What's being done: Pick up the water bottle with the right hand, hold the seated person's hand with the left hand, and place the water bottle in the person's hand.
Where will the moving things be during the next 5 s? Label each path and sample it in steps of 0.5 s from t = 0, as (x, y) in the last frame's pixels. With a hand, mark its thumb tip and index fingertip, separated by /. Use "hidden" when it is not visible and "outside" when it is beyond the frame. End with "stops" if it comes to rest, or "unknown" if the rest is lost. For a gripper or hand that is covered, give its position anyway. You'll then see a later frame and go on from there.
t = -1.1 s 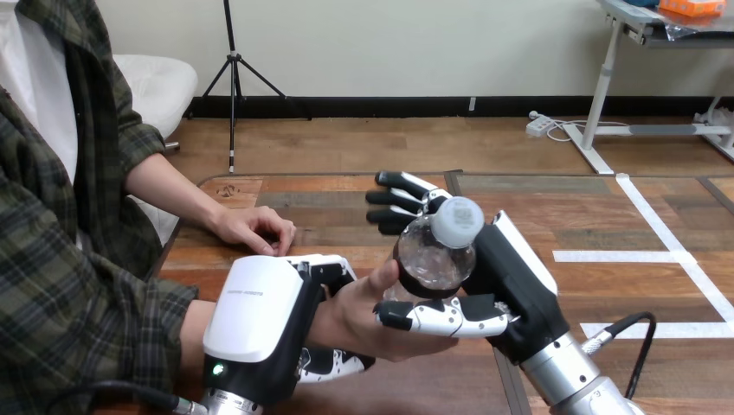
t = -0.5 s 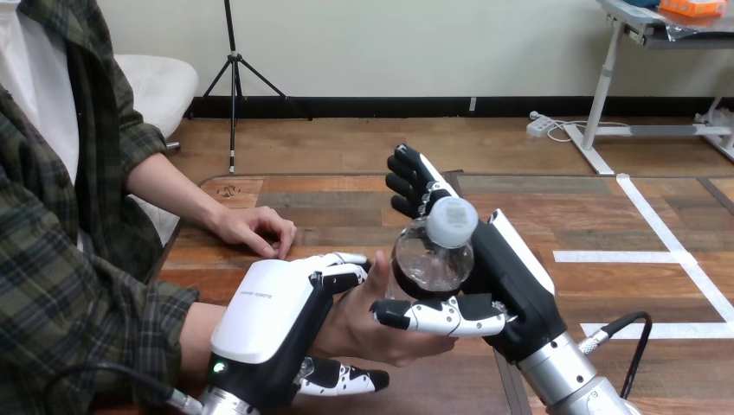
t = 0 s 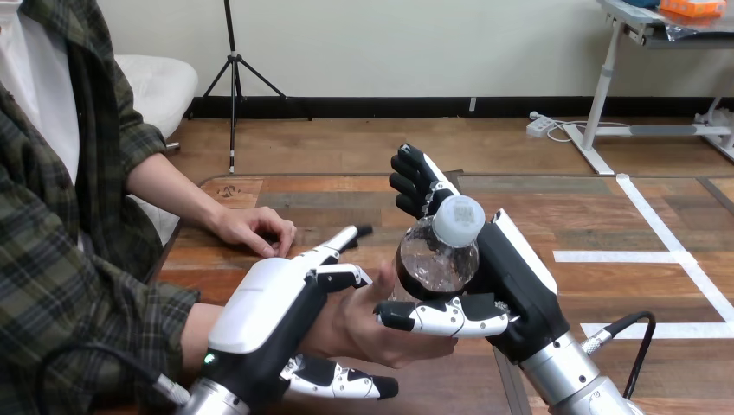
clear plastic water bottle: (434, 263) (431, 265) (444, 235) (467, 191) (478, 155) (479, 171) (464, 224) (449, 277) (428, 281) (406, 273) (384, 267)
left robot hand: (396, 387)/(372, 283) (395, 376)/(372, 282) (382, 331)/(363, 257) (358, 274)/(358, 211) (354, 255)/(359, 157) (360, 261)/(373, 163) stops
right robot hand: (376, 313)/(403, 148) (380, 313)/(401, 143) (403, 280)/(430, 127) (436, 230)/(463, 110) (463, 199)/(493, 127) (470, 206)/(484, 128) (472, 207)/(479, 129) (473, 207)/(474, 130) (468, 212)/(469, 132) (461, 218)/(465, 133) (459, 220)/(462, 132)
human hand (person's right) on the right: (389, 265)/(453, 305) (390, 281)/(445, 301) (396, 252)/(437, 279) (424, 222)/(445, 237) (452, 195)/(462, 212) (447, 198)/(475, 237) (433, 226)/(475, 266) (419, 255)/(475, 295) (399, 257)/(456, 297) (378, 253)/(432, 293) (353, 249)/(407, 292)

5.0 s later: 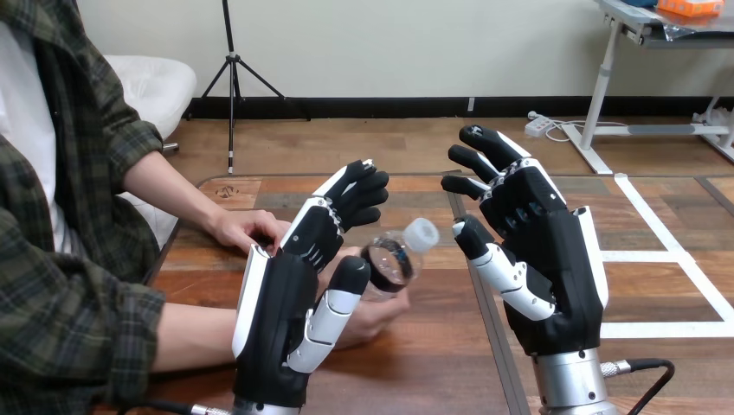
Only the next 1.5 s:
clear plastic water bottle: (384, 267) (363, 271) (338, 274) (314, 276)
human hand (person's right) on the right: (353, 249)/(407, 292) (333, 256)/(385, 294) (309, 263)/(359, 296) (286, 266)/(334, 298)

